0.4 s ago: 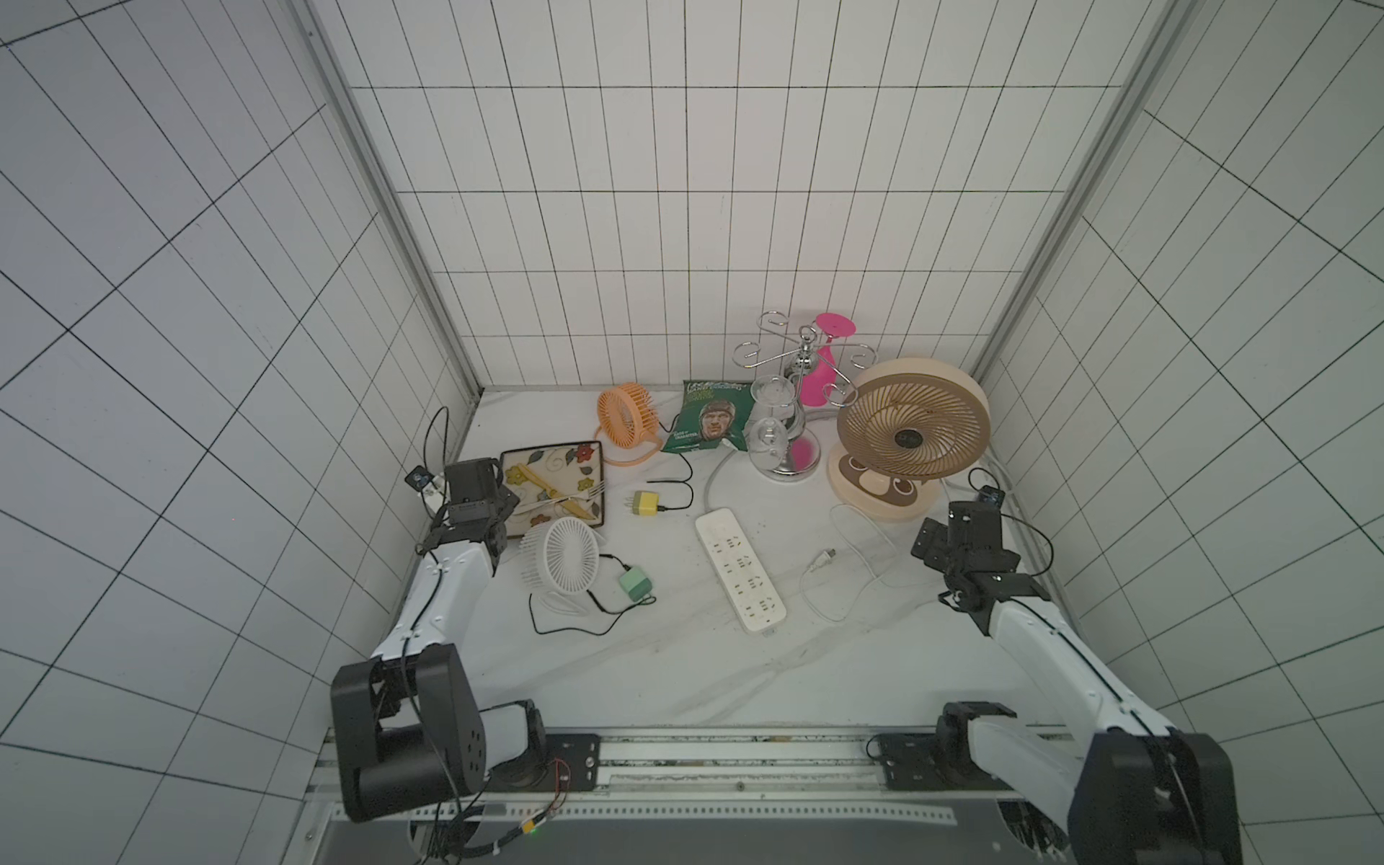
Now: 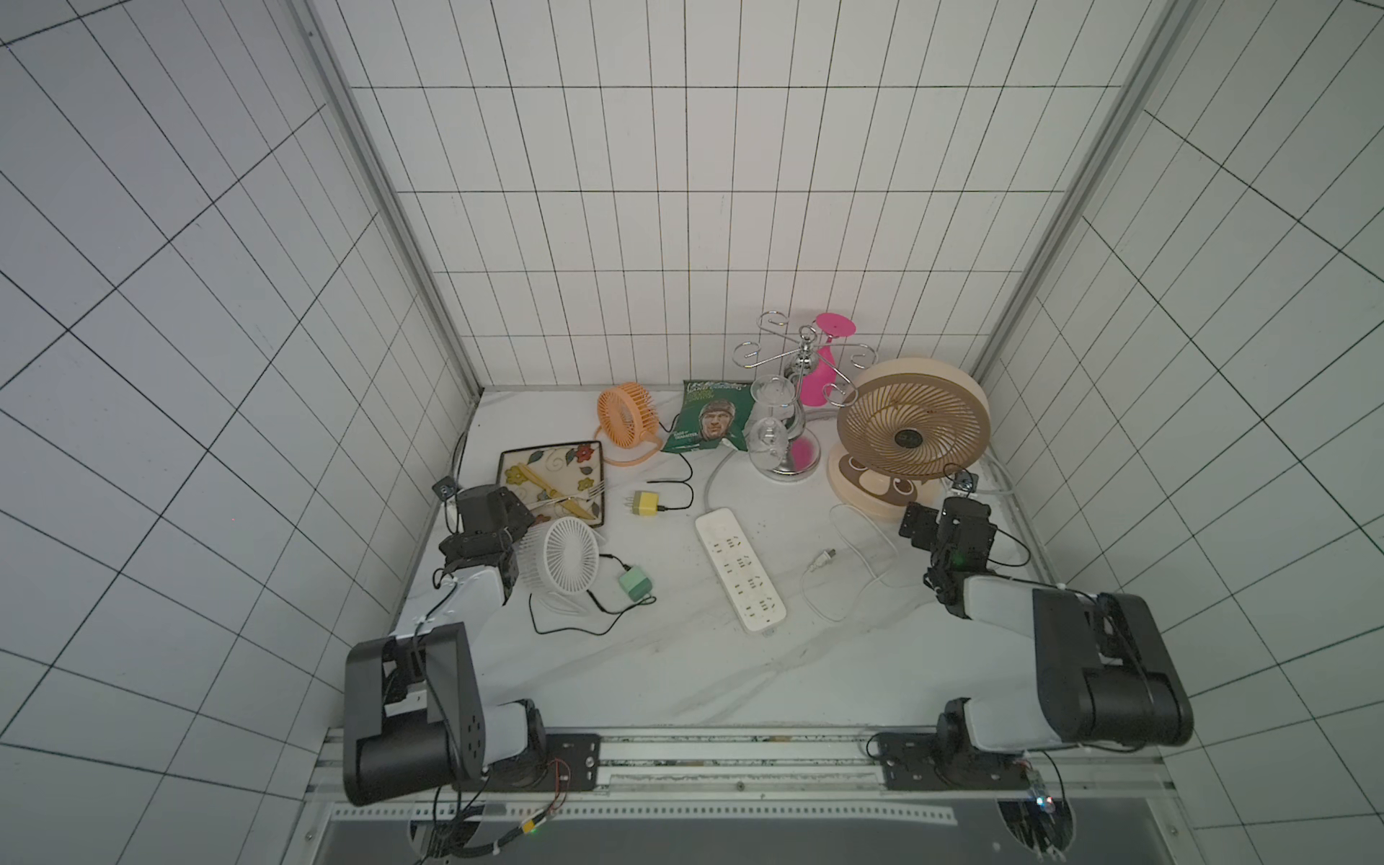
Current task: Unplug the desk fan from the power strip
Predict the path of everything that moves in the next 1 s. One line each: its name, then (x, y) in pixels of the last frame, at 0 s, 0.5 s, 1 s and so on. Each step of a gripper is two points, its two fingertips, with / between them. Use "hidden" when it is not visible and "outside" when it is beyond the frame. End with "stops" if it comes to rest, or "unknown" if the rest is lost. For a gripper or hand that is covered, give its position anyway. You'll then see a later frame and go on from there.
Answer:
small white desk fan: (562, 558) (571, 562) (595, 564)
robot's left gripper: (464, 537)/(507, 504) (503, 498)/(550, 480) (516, 491)/(567, 478)

